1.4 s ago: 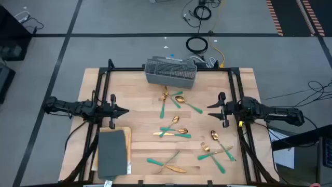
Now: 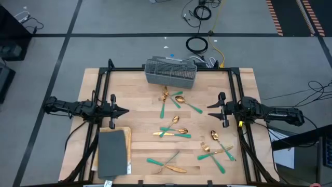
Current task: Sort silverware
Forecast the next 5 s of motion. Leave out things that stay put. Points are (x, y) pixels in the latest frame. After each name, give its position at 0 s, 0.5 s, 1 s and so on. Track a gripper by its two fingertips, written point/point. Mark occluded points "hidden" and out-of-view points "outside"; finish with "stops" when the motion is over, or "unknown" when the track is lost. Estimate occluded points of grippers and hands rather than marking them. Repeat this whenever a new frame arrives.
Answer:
robot's left gripper: (130, 111)/(130, 112) (130, 111)/(130, 112) (130, 111)/(130, 112) (128, 109)/(128, 109) (122, 103)/(122, 103) (124, 104)/(124, 105) (127, 107)/(127, 111) (136, 108)/(137, 113) stops
robot's right gripper: (207, 114)/(207, 108) (207, 114)/(207, 108) (207, 108)/(207, 103) (208, 105)/(208, 100) (209, 105)/(208, 100) (207, 105)/(207, 100) (200, 99)/(203, 91) (193, 102)/(197, 94) (186, 103)/(188, 95) (188, 105)/(189, 99) (185, 102)/(185, 102)

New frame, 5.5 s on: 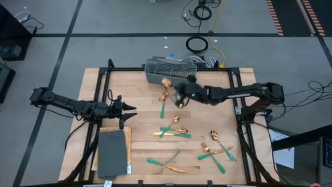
large gold spoon with green handle: (176, 88) (178, 66) (176, 65) (175, 68) (173, 71) stops
robot's right gripper: (174, 85)/(174, 85) (176, 64)/(176, 64) (175, 64)/(175, 64) (173, 68)/(176, 64) (174, 71)/(177, 67) (173, 95)/(176, 89) (168, 101)/(171, 95) (173, 117)/(174, 111) (175, 131)/(175, 124) (176, 132)/(176, 126) (176, 128)/(176, 128)

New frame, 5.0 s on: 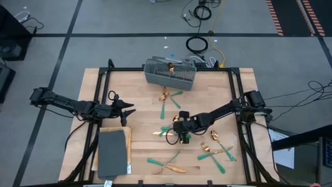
small gold spoon with green handle: (175, 129) (180, 110) (189, 75) (186, 74) (184, 75) (174, 78) (171, 79) stops
robot's right gripper: (176, 128)/(176, 128) (179, 107)/(179, 107) (191, 73)/(191, 73) (190, 72)/(190, 72) (189, 75)/(188, 73) (190, 71)/(187, 68) (195, 75)/(198, 70) (209, 133)/(211, 128) (210, 151)/(214, 145) (207, 153)/(212, 146) (208, 148)/(208, 148)

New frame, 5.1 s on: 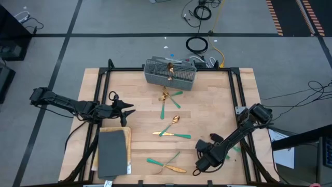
gold fork with green handle: (214, 151) (198, 142) (196, 113) (207, 90) (187, 88) (183, 79) (192, 71) (193, 68) (192, 66) (190, 66) (188, 66)
robot's right gripper: (207, 148)/(207, 148) (190, 135)/(190, 135) (190, 98)/(190, 98) (203, 80)/(203, 80) (176, 93)/(176, 93) (187, 71)/(187, 71) (189, 70)/(189, 70) (193, 66)/(193, 66) (187, 62)/(187, 62) (189, 63)/(189, 63) (188, 62)/(191, 60)

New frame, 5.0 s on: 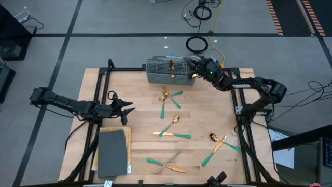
gold fork with green handle: (168, 162) (168, 162) (168, 162) (168, 162) (168, 162) (168, 162) (168, 162) hidden hidden (188, 91) (193, 76)
robot's right gripper: (188, 62)/(191, 60) (197, 80)/(200, 76) (205, 117)/(208, 113) (181, 141)/(180, 135) (172, 161)/(169, 156) (169, 164)/(166, 159) (169, 164)/(166, 159) (168, 157)/(168, 157) (162, 155)/(162, 155) (171, 102)/(171, 102) (198, 74)/(198, 74)

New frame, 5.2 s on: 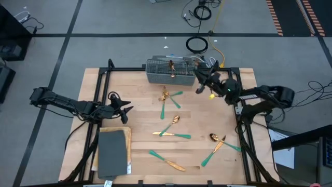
gold fork with green handle: (196, 70) (190, 60) (189, 63) (188, 67) stops
robot's left gripper: (131, 102)/(133, 107) (131, 102)/(133, 107) (131, 103)/(133, 107) (131, 103)/(133, 107) (136, 113)/(136, 117) (144, 99)/(146, 103) (159, 92)/(160, 97) (168, 94)/(167, 98) (170, 92)/(168, 96) (170, 96)/(168, 100) (168, 96)/(167, 96)
robot's right gripper: (194, 69)/(194, 69) (190, 64)/(190, 64) (188, 65)/(188, 65) (188, 64)/(190, 63) (191, 70)/(192, 65) (193, 82)/(195, 77) (192, 90)/(193, 84) (191, 97)/(191, 91) (191, 100)/(191, 93) stops

